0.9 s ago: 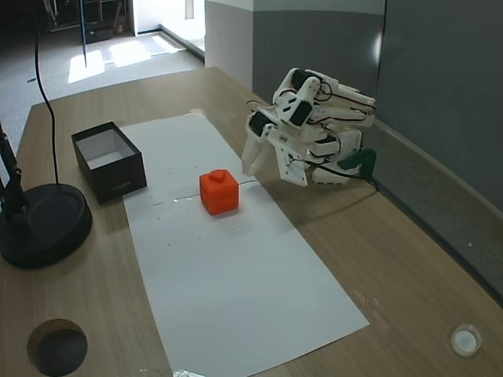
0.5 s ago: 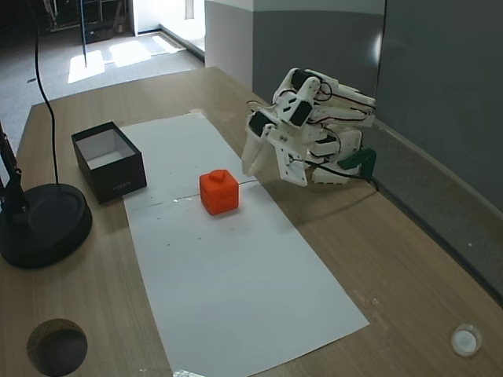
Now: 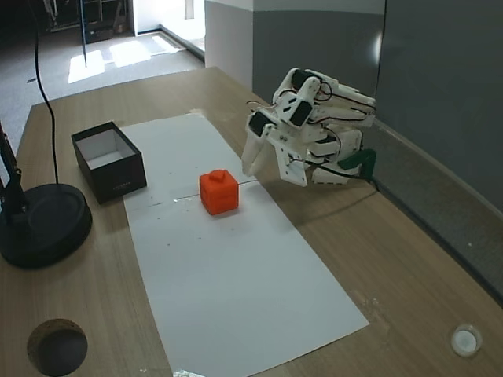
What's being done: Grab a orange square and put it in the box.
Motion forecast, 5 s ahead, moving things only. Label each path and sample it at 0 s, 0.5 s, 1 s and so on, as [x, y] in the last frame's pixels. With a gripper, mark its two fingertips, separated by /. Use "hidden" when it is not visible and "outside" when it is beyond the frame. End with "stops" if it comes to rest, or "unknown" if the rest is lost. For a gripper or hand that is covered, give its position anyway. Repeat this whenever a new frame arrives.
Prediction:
orange cube: [219, 192] [219, 192] [218, 191] [217, 190] [217, 190] [214, 184] [191, 156] [123, 95] [104, 130] [104, 153] [108, 167]
white robot gripper: [244, 173]/[250, 175] [213, 158]/[235, 179] [214, 151]/[236, 169] [208, 151]/[236, 161] [197, 172]/[231, 170] [194, 184]/[225, 178] [176, 163]/[203, 159] [107, 93]/[130, 101] [89, 122]/[112, 131] [92, 118]/[116, 126] [133, 81]/[136, 85]

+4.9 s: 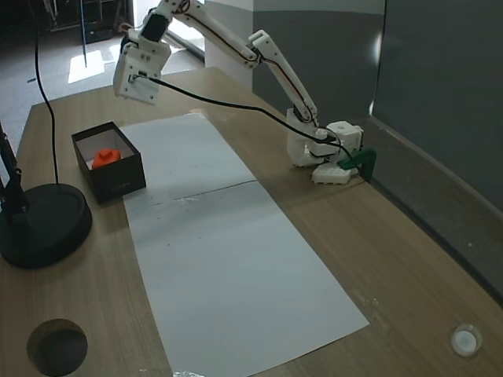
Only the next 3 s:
white robot gripper: [116, 92]/[119, 95] [201, 38]/[205, 42] [244, 74]/[248, 79] [243, 82]/[246, 86] [228, 113]/[231, 118] [232, 160]/[237, 163] [242, 172]/[248, 175]

